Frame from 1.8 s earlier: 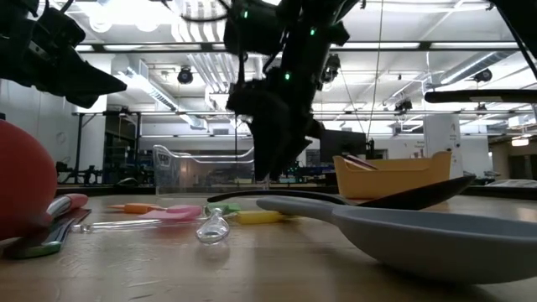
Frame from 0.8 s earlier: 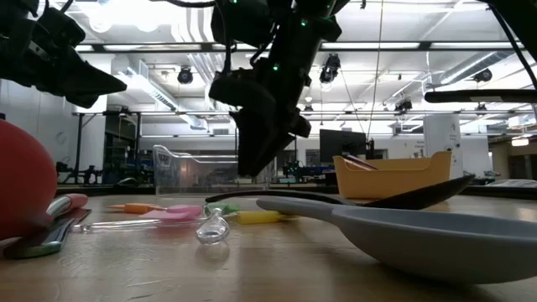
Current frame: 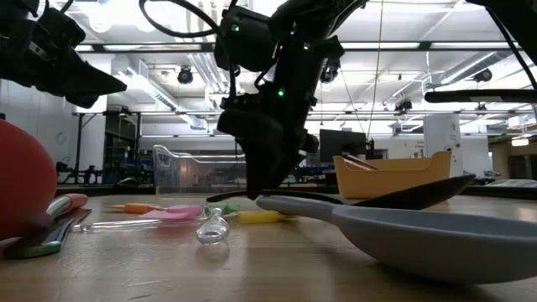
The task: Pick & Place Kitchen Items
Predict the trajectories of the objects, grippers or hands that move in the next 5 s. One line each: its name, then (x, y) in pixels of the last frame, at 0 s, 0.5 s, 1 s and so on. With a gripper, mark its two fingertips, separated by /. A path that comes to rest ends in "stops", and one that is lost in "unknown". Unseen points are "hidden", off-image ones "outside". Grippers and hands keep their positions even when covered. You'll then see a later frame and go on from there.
black slotted spoon: (368, 196) (362, 195) (346, 174) (322, 93) (361, 10) hidden (426, 10) (497, 53) (510, 75) (508, 91) (508, 91)
robot's right gripper: (250, 199)/(263, 197) (256, 200)/(261, 199) (237, 173)/(243, 173) (218, 80)/(224, 84) (274, 1)/(281, 8) outside outside/(475, 2) outside outside outside outside/(451, 2)

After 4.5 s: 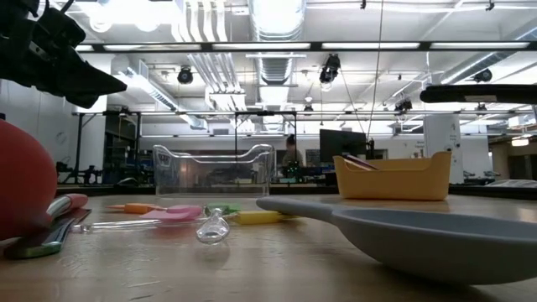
gray serving spoon: (420, 237) (420, 237) (420, 237) (420, 237) (420, 237) (420, 237) (420, 237) (420, 237) (418, 226) (415, 208) (403, 96)
red ladle: (25, 186) (25, 186) (25, 186) (25, 186) (25, 186) (25, 186) (25, 186) (25, 186) (21, 190) (13, 197) (13, 197)
clear plastic spoon: (213, 227) (213, 227) (213, 227) (213, 227) (213, 227) (213, 227) (213, 227) (213, 227) (210, 232) (206, 241) (207, 243)
yellow plastic utensil: (263, 217) (263, 217) (263, 217) (263, 217) (263, 217) (263, 217) (263, 217) (263, 217) (258, 218) (249, 220) (249, 220)
green plastic utensil: (222, 209) (222, 209) (222, 209) (222, 209) (222, 209) (222, 209) (222, 209) (222, 209) (210, 210) (190, 211) (190, 211)
pink plastic utensil: (173, 214) (173, 214) (173, 214) (173, 214) (173, 214) (173, 214) (173, 214) (173, 214) (157, 215) (132, 216) (132, 216)
robot's right gripper: outside outside/(451, 2) outside outside (246, 64)/(268, 82) (260, 148)/(286, 157) (284, 176)/(307, 178) (284, 179)/(309, 183) (295, 232)/(320, 228) (303, 218)/(308, 217) (284, 109)/(290, 112)

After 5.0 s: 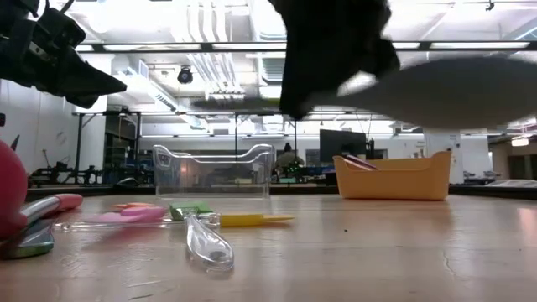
gray serving spoon: (403, 96) (418, 37) (461, 16) (516, 50) (522, 66) hidden hidden hidden hidden hidden hidden
robot's right gripper: (284, 109)/(290, 112) outside outside outside outside outside outside outside outside outside outside

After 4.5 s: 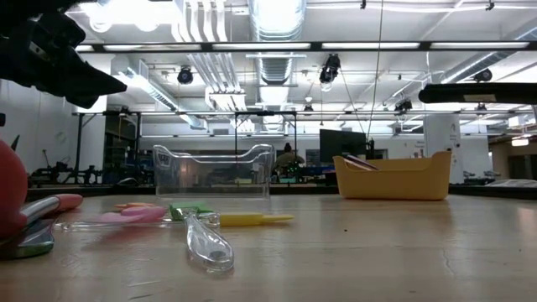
red ladle: (13, 197) (15, 193) (17, 189) (40, 157) (161, 34) (322, 8) (412, 10) (356, 6) (314, 4) (291, 4) (296, 2)
robot's left gripper: (122, 96)/(120, 95) (122, 96)/(120, 95) (122, 96)/(120, 95) (122, 96)/(120, 95) (122, 96)/(120, 95) (122, 97)/(120, 96) (121, 97)/(120, 96) (121, 97)/(120, 96) (124, 98)/(123, 97) (140, 23)/(139, 17) (190, 32)/(185, 6)

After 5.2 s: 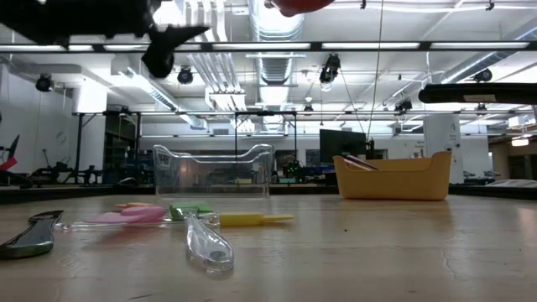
red ladle: (298, 2) (296, 2) (295, 2) (295, 3) (297, 5) (297, 5) (296, 6) (293, 14) (282, 55) (280, 78) (315, 69)
robot's left gripper: (213, 22)/outside (263, 1)/outside (267, 22)/outside (271, 24)/outside (273, 11)/(275, 2) (272, 20)/(275, 4) (272, 20)/outside (274, 8)/outside (273, 10)/(275, 1) (274, 18)/(275, 11) outside
robot's right gripper: outside outside outside outside outside outside outside outside (328, 2)/outside outside outside

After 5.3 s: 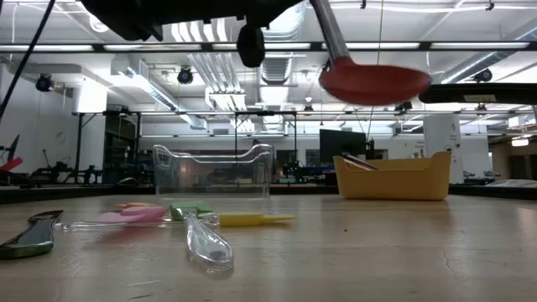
red ladle: (357, 60) hidden hidden hidden hidden hidden hidden (516, 70) stops
robot's left gripper: outside outside outside outside outside outside (507, 65)/outside (442, 17)/outside (384, 12)/outside (320, 5)/outside (241, 18)/outside

